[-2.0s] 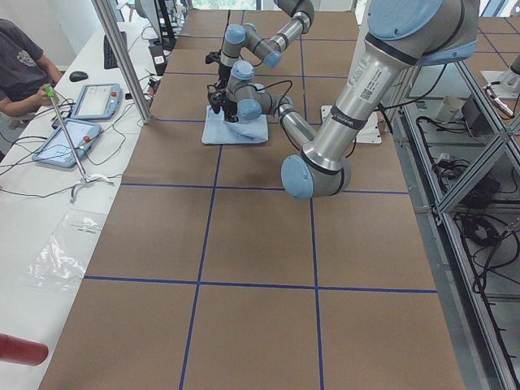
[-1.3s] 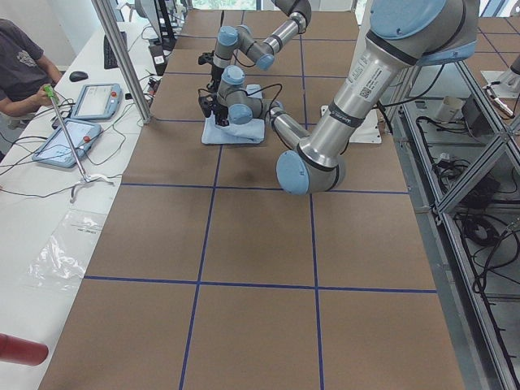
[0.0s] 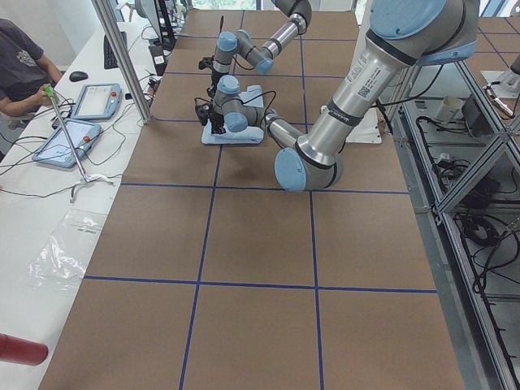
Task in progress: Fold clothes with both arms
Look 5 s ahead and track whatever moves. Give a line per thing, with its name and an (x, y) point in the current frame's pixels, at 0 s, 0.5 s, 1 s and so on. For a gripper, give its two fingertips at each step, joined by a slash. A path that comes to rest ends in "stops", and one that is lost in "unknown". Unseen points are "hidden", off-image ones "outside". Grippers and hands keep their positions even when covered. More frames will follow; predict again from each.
robot's left gripper: (214, 133)/(213, 132) (215, 138)/(209, 126) (206, 145)/(200, 132) (200, 156)/(194, 143) (199, 159)/(193, 145) (199, 159)/(193, 145) (196, 160)/(191, 144) (180, 176)/(180, 156) (165, 212)/(175, 190) (168, 247)/(179, 222) (190, 277)/(199, 250)
robot's right gripper: (214, 103)/(215, 102) (210, 105)/(219, 99) (217, 111)/(225, 104) (224, 119)/(227, 108) (217, 123)/(219, 111) (207, 118)/(210, 106) (196, 96)/(198, 85) (196, 61)/(198, 52) (210, 33)/(210, 24) (228, 17)/(228, 11) (246, 19)/(247, 12)

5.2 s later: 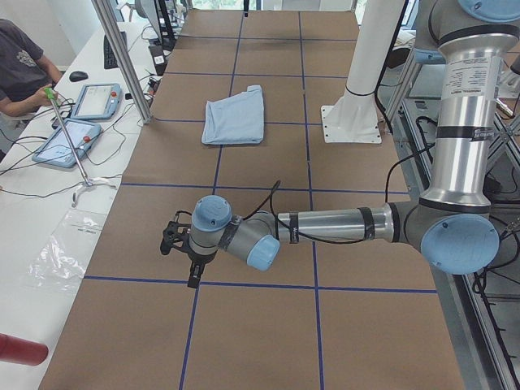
robot's left gripper: (193, 281)/(201, 254) (204, 268)/(211, 241) (207, 289)/(219, 261) (210, 294)/(222, 265) (210, 294)/(222, 265) (209, 293)/(221, 264) (210, 289)/(221, 260) (212, 280)/(218, 251) stops
robot's right gripper: (247, 18)/(248, 11) (248, 13)/(250, 8) (250, 12)/(252, 6) (254, 11)/(258, 6) (259, 9)/(263, 3) (260, 8)/(264, 2) (261, 9)/(264, 3) (261, 9)/(264, 3) (262, 11)/(265, 5) stops

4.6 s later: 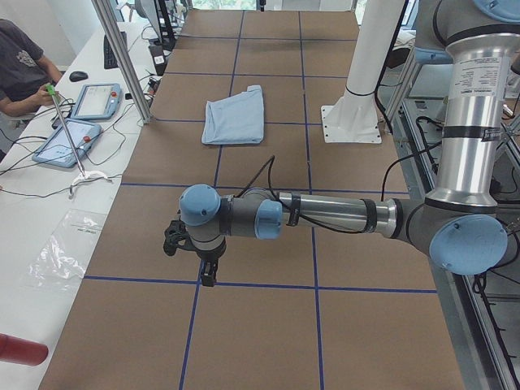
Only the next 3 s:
robot's left gripper: (213, 280)/(219, 251) (212, 280)/(219, 251) (212, 280)/(219, 251) (212, 277)/(218, 248) (216, 282)/(222, 253) (220, 285)/(226, 256) (222, 286)/(228, 257)

